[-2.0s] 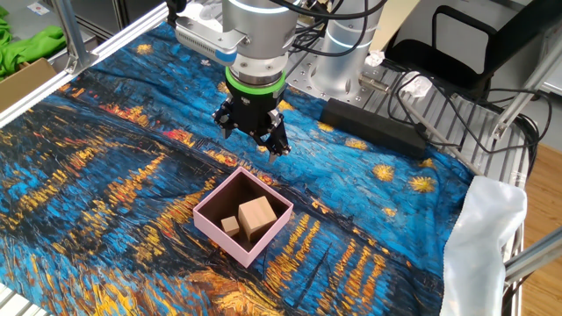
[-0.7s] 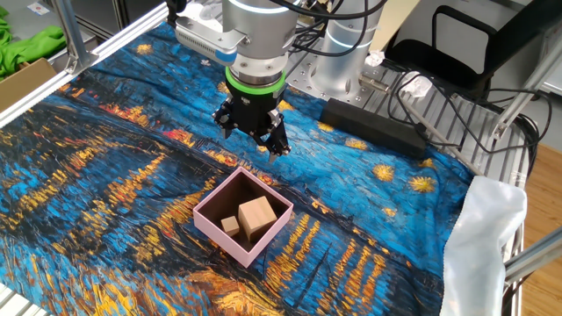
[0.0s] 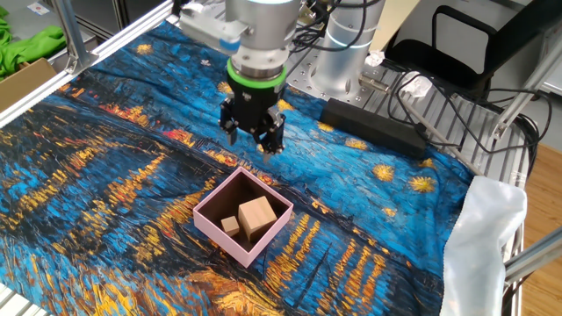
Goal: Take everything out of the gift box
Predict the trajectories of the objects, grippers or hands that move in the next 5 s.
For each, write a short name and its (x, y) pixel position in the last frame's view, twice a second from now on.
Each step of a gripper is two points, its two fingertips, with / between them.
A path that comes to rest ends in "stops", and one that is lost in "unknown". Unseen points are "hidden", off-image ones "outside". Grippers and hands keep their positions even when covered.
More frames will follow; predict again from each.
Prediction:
gripper: (268, 157)/(231, 139) (255, 156)/(243, 150) (249, 152)/(249, 152) (250, 156)/(250, 156) (251, 164)/(251, 164) (254, 172)/(254, 172) (255, 182)/(255, 182) (257, 191)/(257, 191) (259, 200)/(259, 200) (258, 207)/(258, 207) (257, 211)/(257, 211)

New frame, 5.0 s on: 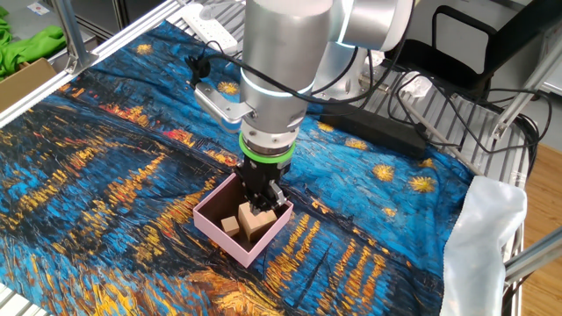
gripper: (257, 211)/(257, 211) (256, 213)/(256, 213) (257, 215)/(255, 212) (259, 217)/(253, 210) (267, 225)/(247, 198) (271, 226)/(243, 191) (269, 228)/(244, 195) (270, 227)/(244, 194) (270, 226)/(244, 194) (270, 226)/(244, 194) (267, 222)/(247, 199)

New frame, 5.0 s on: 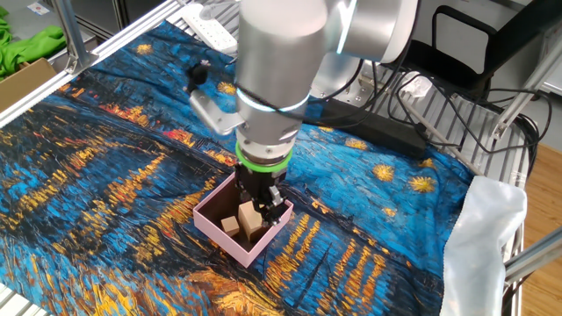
gripper: (267, 222)/(247, 199) (260, 218)/(251, 208) (254, 220)/(245, 207) (254, 222)/(243, 206) (259, 226)/(239, 196) (260, 225)/(241, 195) (261, 223)/(243, 193) (262, 225)/(242, 190) stops

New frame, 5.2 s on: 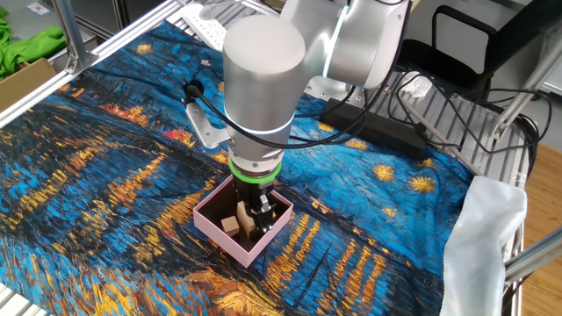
large wooden cube: (256, 217) (255, 214) (254, 210) (255, 205) (245, 197) (236, 189) (223, 179) (205, 171) (191, 170) (177, 169) (166, 174)
gripper: (259, 226)/(244, 199) (258, 222)/(245, 201) (259, 218)/(244, 197) (262, 211)/(245, 191) (257, 204)/(238, 185) (245, 194)/(224, 176) (231, 182)/(208, 165) (213, 175)/(188, 160) (198, 173)/(172, 160) (184, 173)/(157, 161) (172, 176)/(145, 165)

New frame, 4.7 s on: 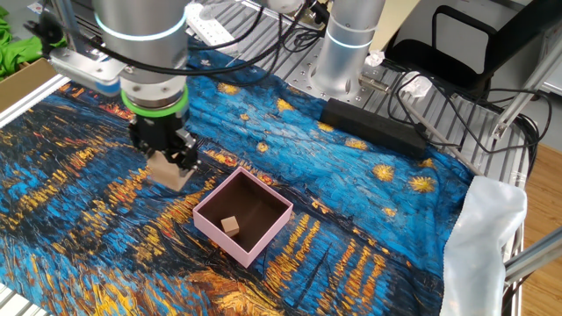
large wooden cube: (170, 169) (164, 178) (158, 186) (153, 195) (152, 204) (152, 210) stops
gripper: (178, 173)/(151, 161) (170, 178)/(143, 168) (166, 189)/(139, 179) (163, 203)/(137, 193) (162, 211)/(137, 201) (162, 213)/(138, 202) (163, 214)/(135, 200) (166, 210)/(134, 194) (175, 209)/(144, 190) (195, 205)/(164, 185) (220, 205)/(191, 183)

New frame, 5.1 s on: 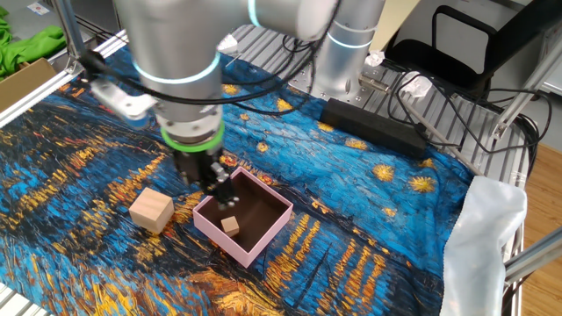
gripper: (225, 206)/(196, 183) (240, 203)/(217, 185) (249, 206)/(218, 185) (252, 217)/(219, 196) (253, 217)/(222, 195) (251, 220)/(223, 196) (248, 223)/(225, 195) (243, 230)/(224, 198) (238, 234)/(221, 203) stops

